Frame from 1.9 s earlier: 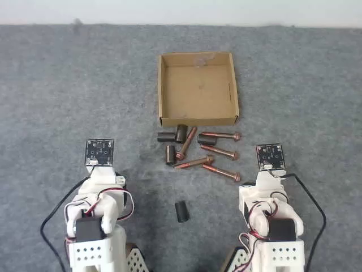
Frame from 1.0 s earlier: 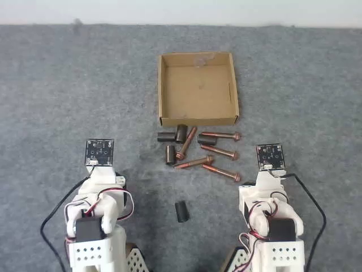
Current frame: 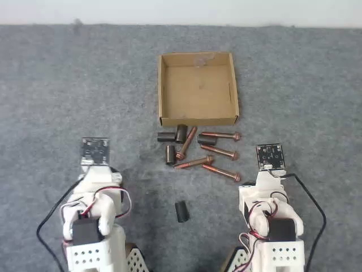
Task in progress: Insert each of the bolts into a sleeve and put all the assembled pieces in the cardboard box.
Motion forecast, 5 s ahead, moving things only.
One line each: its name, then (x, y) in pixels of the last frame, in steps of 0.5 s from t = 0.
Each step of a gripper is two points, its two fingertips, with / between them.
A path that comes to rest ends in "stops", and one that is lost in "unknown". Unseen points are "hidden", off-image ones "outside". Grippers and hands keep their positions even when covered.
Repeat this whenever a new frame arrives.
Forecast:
left gripper: (107, 171)/(112, 171) (99, 171)/(104, 171) (91, 172)/(95, 171) (86, 173)/(90, 172) (86, 172)/(90, 171) (86, 170)/(91, 169) (90, 169)/(94, 167) (90, 168)/(95, 167) (90, 168)/(95, 167) (87, 161)/(92, 160) (84, 155)/(88, 154)
right gripper: (248, 185)/(253, 184) (231, 181)/(236, 179) (214, 177)/(219, 175) (196, 185)/(204, 179) (181, 204)/(196, 192) (176, 211)/(192, 200) (175, 213)/(189, 207) (184, 203)/(196, 197) (194, 190)/(205, 184) (243, 186)/(255, 185) (292, 182)/(305, 186)

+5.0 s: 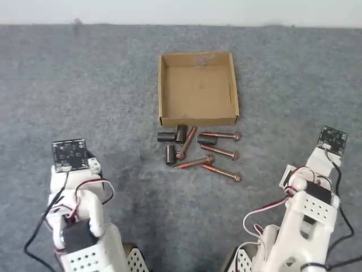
left gripper: (84, 155)/(88, 154) (92, 126)/(100, 126) (178, 139)/(186, 145) (194, 146)/(200, 156) (210, 153)/(213, 168) (221, 159)/(223, 176) (226, 163)/(227, 181) (228, 168)/(227, 179) (223, 165)/(226, 173) (214, 154)/(219, 161) (196, 139)/(202, 144)

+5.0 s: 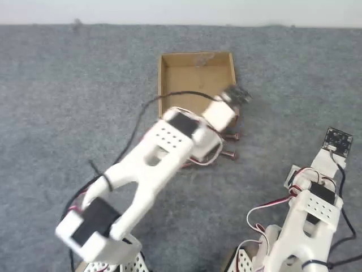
black cylindrical sleeve: hidden hidden hidden hidden (220, 104) (210, 90) (207, 96) (210, 117) (214, 131) stops
copper-coloured flange bolt: hidden (139, 143) (109, 173) (105, 174) (103, 173) (103, 172) (103, 172) (103, 172) (103, 172) (102, 170) (97, 118)
left gripper: (196, 139)/(202, 144) (136, 133)/(144, 134) (103, 163)/(111, 162) (100, 164)/(107, 162) (98, 164)/(105, 162) (97, 162)/(104, 160) (97, 162)/(104, 160) (97, 163)/(105, 161) (97, 163)/(105, 161) (97, 160)/(104, 159) (93, 113)/(101, 112)
right gripper: (298, 183)/(310, 188) (296, 182)/(309, 187) (277, 171)/(290, 173) (240, 133)/(253, 132) (214, 104)/(227, 101) (204, 89)/(216, 86) (200, 95)/(213, 92) (204, 117)/(216, 114) (208, 132)/(220, 129) stops

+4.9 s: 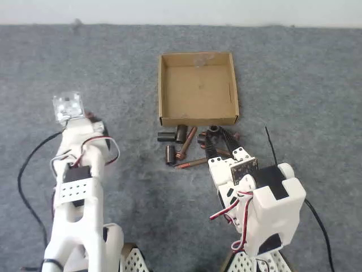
copper-coloured flange bolt: (93, 126) (115, 84) (153, 85) (181, 91) (189, 87) (194, 91) (199, 99) (201, 102) (200, 103) (202, 104) (206, 108)
left gripper: (88, 121)/(96, 120) (110, 81)/(119, 80) (149, 82)/(158, 82) (176, 88)/(185, 89) (184, 83)/(194, 83) (189, 88)/(198, 89) (195, 96)/(203, 98) (196, 100)/(205, 102) (195, 100)/(204, 102) (197, 102)/(206, 104) (202, 107)/(211, 108)

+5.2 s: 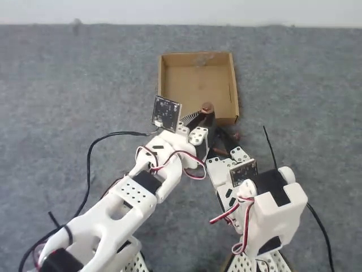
copper-coloured flange bolt: (208, 112) (214, 116) (217, 118) (219, 126) (217, 126) (217, 126) (218, 126) (218, 126) (218, 126) (225, 125) (222, 108)
left gripper: (203, 110)/(212, 113) (209, 115)/(218, 118) (213, 117)/(221, 121) (206, 116)/(231, 130) (204, 117)/(229, 131) (199, 117)/(220, 133) (168, 112)/(177, 116) (144, 134)/(149, 135) (123, 148)/(128, 149) (106, 160)/(110, 160) (106, 160)/(110, 160)
right gripper: (206, 131)/(218, 129) (210, 131)/(222, 128) (212, 131)/(225, 128) (213, 131)/(226, 128) (212, 131)/(224, 129) (212, 131)/(224, 128) (212, 131)/(225, 128) (212, 131)/(225, 128) (212, 131)/(225, 128) (219, 129)/(232, 126) (215, 109)/(228, 106)

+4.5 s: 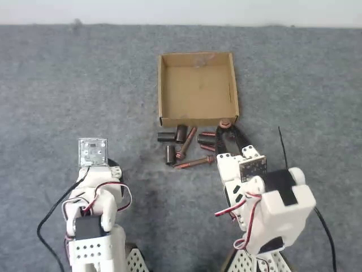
black cylindrical sleeve: (225, 128) hidden hidden hidden hidden hidden hidden (200, 104) (194, 110) stops
copper-coloured flange bolt: (225, 125) (222, 108) (219, 91) (218, 84) (219, 81) (222, 95) (213, 100) (204, 106) (197, 111) stops
right gripper: (219, 129)/(232, 126) (215, 109)/(228, 106) (212, 88)/(225, 86) (212, 82)/(225, 79) (213, 79)/(225, 76) (215, 93)/(227, 90) (225, 88)/(240, 85) (234, 83)/(253, 81) (238, 102)/(256, 100) (235, 137)/(250, 134) (213, 163)/(228, 156)

